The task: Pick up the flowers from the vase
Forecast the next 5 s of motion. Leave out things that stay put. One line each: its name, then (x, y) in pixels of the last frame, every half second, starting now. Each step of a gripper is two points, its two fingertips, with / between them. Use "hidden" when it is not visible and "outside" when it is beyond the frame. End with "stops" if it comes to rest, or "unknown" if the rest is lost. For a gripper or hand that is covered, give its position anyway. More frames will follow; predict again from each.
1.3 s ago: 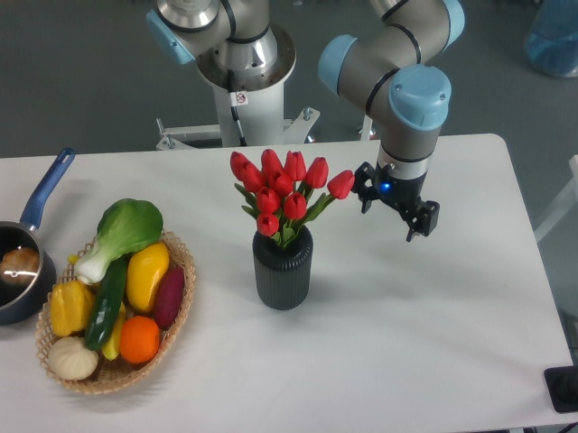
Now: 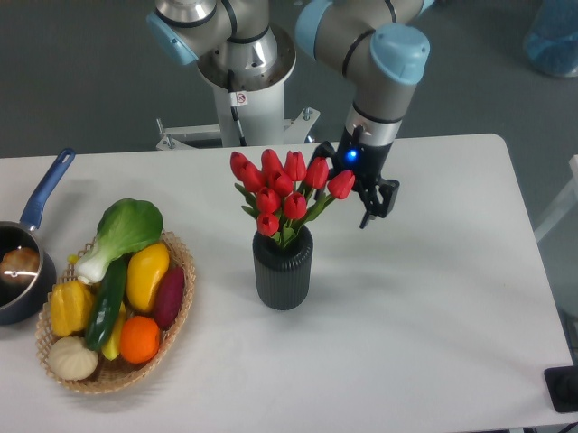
red tulip bouquet: (285, 196) (285, 196) (285, 196) (286, 199) (283, 204) (278, 204) (280, 195) (281, 186) (272, 177) (249, 166) (228, 155)
gripper: (364, 224)/(321, 198) (343, 225)/(300, 197) (335, 230)/(292, 199) (323, 234)/(287, 206) (305, 225)/(292, 215) (299, 219)/(297, 217) (301, 209)/(301, 209) (300, 201)/(300, 201) (295, 189)/(295, 189) (278, 176)/(278, 176) (257, 166)/(257, 166)

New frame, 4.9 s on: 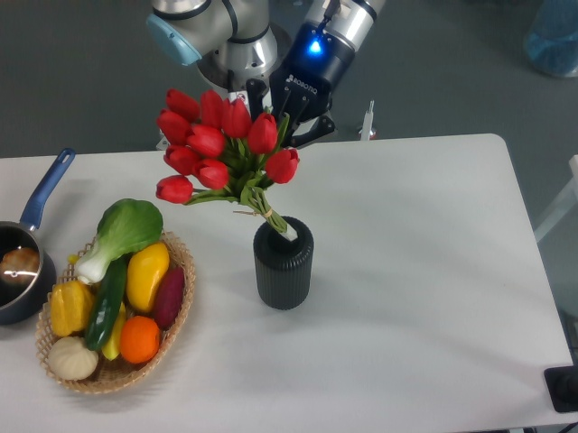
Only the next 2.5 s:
red tulip bouquet: (230, 158) (223, 146) (239, 136) (321, 146) (394, 189) (417, 218)
gripper: (260, 168)/(260, 168) (248, 157)/(248, 157) (259, 147)/(259, 147) (347, 154)/(347, 154) (425, 184)/(425, 184) (440, 194)/(440, 194)

